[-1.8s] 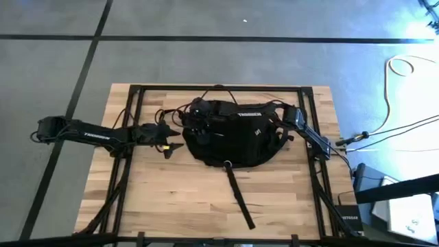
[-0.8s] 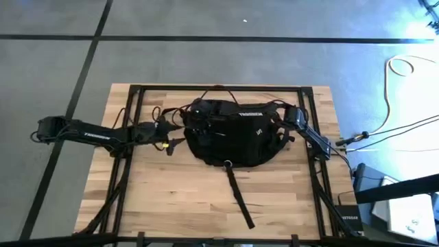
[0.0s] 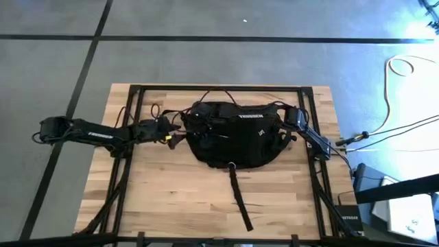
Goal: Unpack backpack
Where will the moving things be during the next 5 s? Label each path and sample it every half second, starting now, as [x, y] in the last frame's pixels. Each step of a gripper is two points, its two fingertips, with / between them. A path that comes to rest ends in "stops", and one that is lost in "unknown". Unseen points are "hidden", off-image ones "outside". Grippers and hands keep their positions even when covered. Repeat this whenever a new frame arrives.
left gripper: [188, 136]/[182, 126] [190, 135]/[185, 127] [192, 134]/[189, 128] [193, 132]/[191, 130] [193, 132]/[191, 130] [194, 133]/[192, 130] [195, 133]/[193, 130] [197, 133]/[195, 130] [197, 135]/[196, 132] [197, 136]/[195, 133] [193, 137]/[192, 134]

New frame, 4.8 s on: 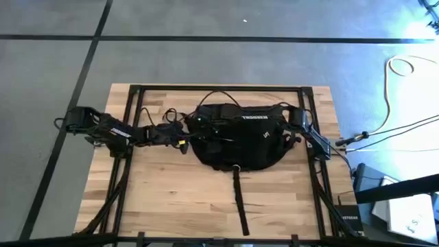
black backpack: [238, 138] [232, 141] [226, 143] stops
left gripper: [196, 137]/[195, 134] [189, 138]/[188, 136] [182, 140]/[181, 137] stops
right gripper: [200, 139]/[200, 130] [201, 141]/[200, 132] [202, 143]/[201, 134] [210, 149]/[208, 139] [216, 153]/[214, 144] [221, 157]/[217, 148] [220, 160]/[217, 150] [216, 165]/[213, 155] [214, 165]/[210, 156] stops

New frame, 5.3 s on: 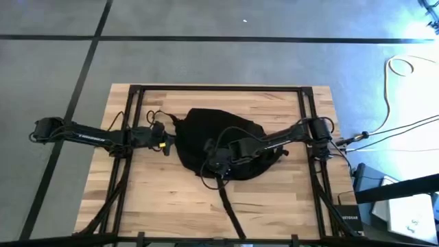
right gripper: [213, 167]/[211, 160] [217, 169]/[215, 163] [215, 170]/[213, 165] [213, 171]/[212, 166] [213, 170]/[212, 166] [213, 169]/[211, 166] [212, 168]/[212, 166] [214, 167]/[213, 165] [214, 163]/[213, 160] [213, 158]/[213, 156] [213, 152]/[212, 149]

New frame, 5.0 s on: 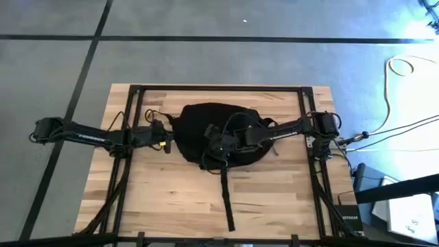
right gripper: [213, 152]/[212, 149] [211, 149]/[209, 143] [210, 150]/[208, 144] [209, 150]/[207, 145] [208, 151]/[206, 145] [208, 151]/[206, 145] [208, 150]/[206, 146] [209, 149]/[208, 147] [210, 149]/[209, 146] [208, 150]/[207, 145] [207, 147]/[206, 141]

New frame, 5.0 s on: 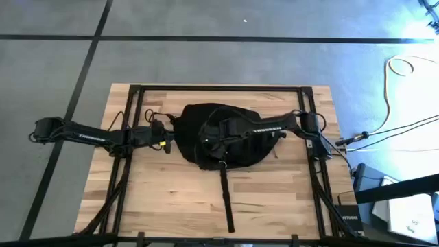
black backpack: [224, 136] [225, 136] [225, 136] [230, 136] [237, 137] [236, 137] [236, 137] [237, 137] [236, 137] [234, 137] [233, 137]
left gripper: [178, 135]/[177, 132] [179, 135]/[177, 132] [179, 135]/[178, 132] [184, 136]/[182, 133] [192, 138]/[191, 135] [191, 139]/[190, 137] [191, 140]/[190, 137] [191, 141]/[190, 138] [191, 141]/[190, 138] [189, 140]/[187, 137] [187, 140]/[186, 137]

